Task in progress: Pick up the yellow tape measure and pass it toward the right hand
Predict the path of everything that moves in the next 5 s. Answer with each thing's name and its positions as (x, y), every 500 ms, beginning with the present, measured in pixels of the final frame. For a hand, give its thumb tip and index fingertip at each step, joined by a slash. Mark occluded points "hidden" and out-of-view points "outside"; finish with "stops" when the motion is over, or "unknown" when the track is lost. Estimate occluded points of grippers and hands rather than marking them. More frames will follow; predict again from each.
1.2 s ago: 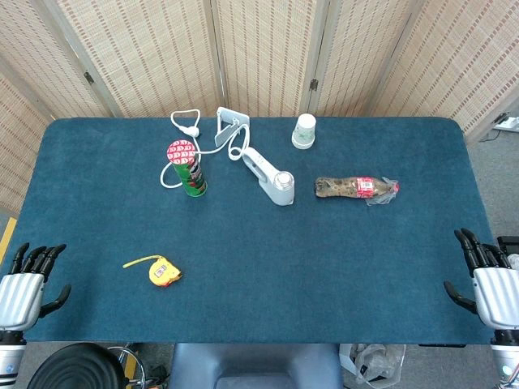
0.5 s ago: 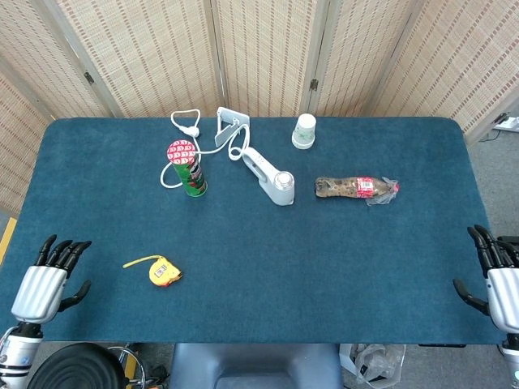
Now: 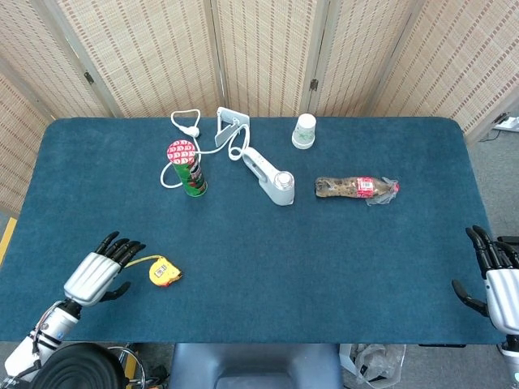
yellow tape measure: (164, 271) (164, 271) (164, 271) (162, 273) (161, 276) (165, 270) (174, 262) (194, 254) (214, 251) (226, 252) (232, 254)
left robot hand: (129, 283)/(145, 246) (144, 288)/(167, 253) (149, 289)/(173, 258) (150, 289)/(171, 260) (151, 288)/(169, 260) (157, 282)/(173, 256) (167, 275)/(181, 248) (187, 268)/(201, 238) (208, 264)/(222, 234) (219, 266)/(234, 235) (225, 268)/(240, 237)
right robot hand: (453, 280)/(466, 229) (454, 281)/(467, 229) (455, 283)/(468, 231) (455, 283)/(468, 231) (454, 284)/(468, 232) (444, 282)/(455, 229) (402, 274)/(401, 229) (329, 260)/(317, 230) (280, 253)/(270, 231) (260, 252)/(253, 234) (252, 253)/(247, 237)

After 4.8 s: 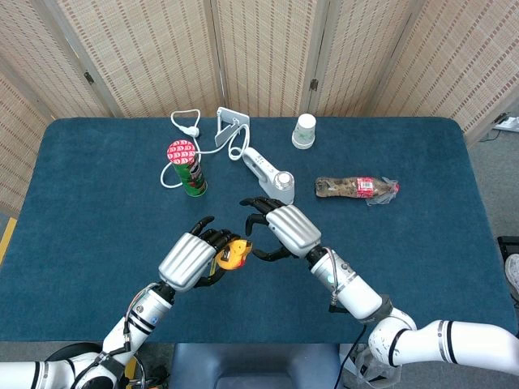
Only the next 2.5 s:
yellow tape measure: (232, 254) (232, 254) (227, 251) (225, 252) (221, 252) (209, 249)
left robot hand: (225, 268)/(240, 237) (225, 267)/(239, 237) (221, 265)/(234, 234) (219, 266)/(232, 235) (214, 265)/(227, 236) (203, 261)/(215, 233)
right robot hand: (253, 251)/(248, 235) (250, 254)/(247, 241) (252, 254)/(255, 246) (252, 250)/(260, 244) (255, 248)/(264, 243) (265, 247)/(273, 242)

